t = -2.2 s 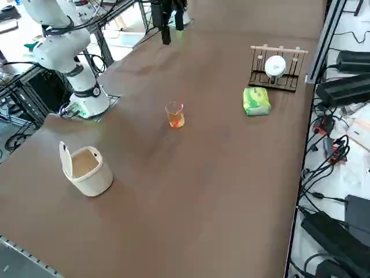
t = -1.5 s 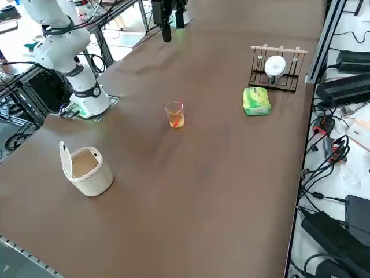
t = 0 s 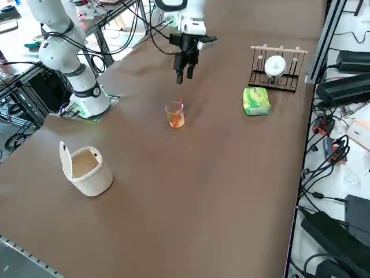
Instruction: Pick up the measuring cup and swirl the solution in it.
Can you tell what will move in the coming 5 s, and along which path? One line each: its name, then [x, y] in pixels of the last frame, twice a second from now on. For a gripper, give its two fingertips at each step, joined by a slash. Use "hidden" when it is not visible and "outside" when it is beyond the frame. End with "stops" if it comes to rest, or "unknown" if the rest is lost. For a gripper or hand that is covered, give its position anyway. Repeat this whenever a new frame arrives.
red plastic stirring spoon: [179, 112] [179, 112] [179, 112] [179, 112] [179, 112] [179, 112] [179, 111] [180, 108] [181, 105] [177, 106] [174, 108]
gripper: [179, 83]/[190, 79] [179, 93]/[191, 90] [177, 96]/[189, 94] [176, 99]/[187, 98] [176, 101]/[186, 100] [176, 102]/[184, 101] [180, 101]/[180, 101] [184, 97]/[184, 97] [182, 93]/[182, 92] [178, 95]/[178, 95] [174, 99]/[174, 98]

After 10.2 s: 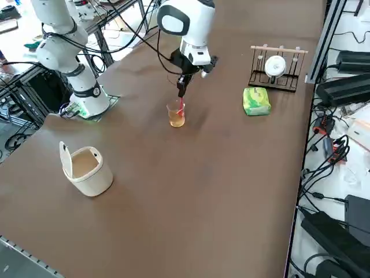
red plastic stirring spoon: [182, 105] [175, 109] [174, 110] [178, 109] [180, 108] [175, 107] [174, 109] [174, 112] [175, 113] [177, 113] [179, 112]
gripper: [182, 95]/[182, 95] [172, 97]/[172, 97] [175, 102]/[175, 102] [180, 101]/[180, 101] [181, 98]/[181, 98] [175, 97]/[175, 97] [175, 99]/[175, 99] [176, 101]/[176, 101] [175, 104]/[176, 103] [175, 103]/[182, 96] [179, 93]/[187, 85]

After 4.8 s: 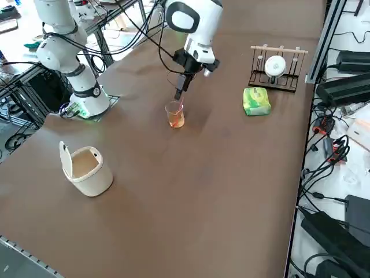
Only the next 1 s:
gripper: [176, 99]/[184, 91] [182, 83]/[189, 75] [186, 68]/[194, 58]

